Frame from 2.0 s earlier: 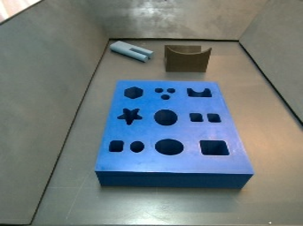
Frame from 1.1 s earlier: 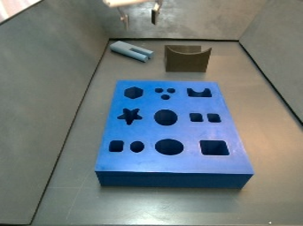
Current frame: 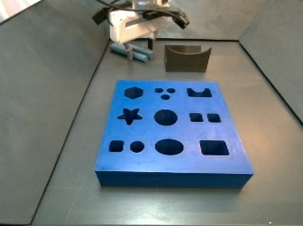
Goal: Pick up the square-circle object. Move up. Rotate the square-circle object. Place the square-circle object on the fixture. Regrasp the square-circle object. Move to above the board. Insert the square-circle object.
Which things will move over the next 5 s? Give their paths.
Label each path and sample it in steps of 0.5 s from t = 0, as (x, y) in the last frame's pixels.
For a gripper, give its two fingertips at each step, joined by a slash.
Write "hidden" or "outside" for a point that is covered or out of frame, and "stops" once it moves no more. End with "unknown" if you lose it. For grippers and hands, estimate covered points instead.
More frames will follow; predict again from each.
light blue square-circle peg: (131, 50) (132, 50) (133, 50) (130, 47) (126, 42) (122, 37) (122, 35) (125, 35) (128, 35) (132, 35) (135, 36)
gripper: (150, 51)/(133, 59) (147, 55)/(136, 60) (147, 55)/(139, 59) (148, 53)/(140, 57) (149, 43)/(141, 47) (139, 40)/(130, 43) (133, 40)/(123, 43) (134, 41)/(122, 42) (134, 42)/(122, 41) stops

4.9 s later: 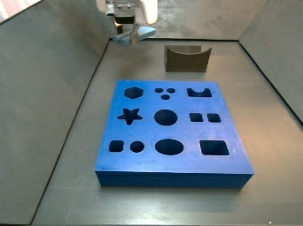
light blue square-circle peg: (135, 35) (137, 37) (139, 39) (139, 41) (139, 43) (136, 45) (132, 46) (127, 47) (127, 54) (127, 61) (127, 62)
gripper: (132, 43)/(124, 40) (131, 44)/(125, 39) (129, 44)/(127, 39) (127, 44)/(129, 39) (125, 44)/(131, 39) (123, 43)/(133, 40) (122, 42)/(133, 41) (122, 42)/(134, 41) (122, 47)/(133, 47) (118, 57)/(139, 57) (116, 48)/(141, 47)

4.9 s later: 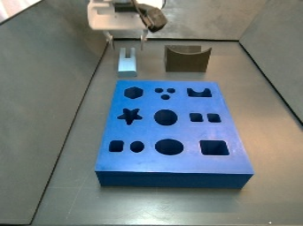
gripper: (116, 51)/(141, 50) (115, 37)/(141, 36) (113, 30)/(140, 28) (115, 35)/(138, 29) (118, 36)/(135, 28) (122, 37)/(131, 27) (127, 38)/(127, 27) (131, 37)/(122, 28) (136, 36)/(118, 28) (139, 35)/(115, 30) (140, 33)/(114, 31)

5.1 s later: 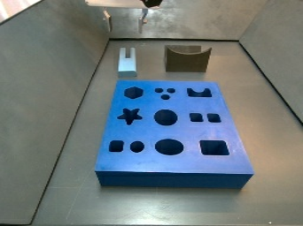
light blue square-circle peg: (127, 62) (127, 62) (127, 62) (127, 62) (124, 60) (124, 47) (122, 35) (120, 17) hidden hidden hidden
gripper: (140, 33)/(113, 32) (140, 39)/(113, 38) (140, 49)/(114, 48) (140, 57)/(115, 55) (134, 57)/(123, 56) (133, 43)/(122, 42) (134, 32)/(122, 32) (133, 15)/(120, 15) outside outside outside

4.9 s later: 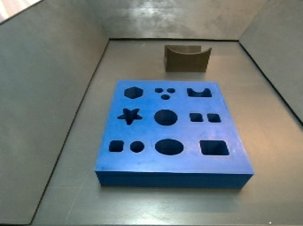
light blue square-circle peg: hidden hidden hidden (171, 1) (180, 1) (185, 8) (188, 20) (191, 31) (191, 41) (191, 48) (191, 48)
gripper: outside outside outside (181, 2)/(167, 2) (190, 3)/(176, 2) (195, 3)/(181, 3) (193, 27)/(180, 27) (193, 48)/(181, 48) (201, 52)/(175, 52) (205, 33)/(177, 33) (200, 23)/(170, 23)

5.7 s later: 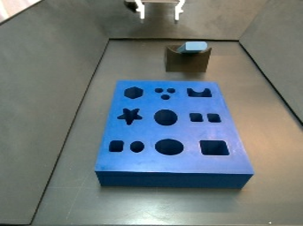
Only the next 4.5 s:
gripper: (176, 23)/(146, 22) (165, 38)/(136, 35) (162, 52)/(135, 43) (159, 54)/(139, 39) (157, 56)/(145, 33) (153, 55)/(150, 26) (148, 55)/(152, 24) (147, 54)/(150, 24) (151, 54)/(151, 23) (166, 54)/(166, 23)

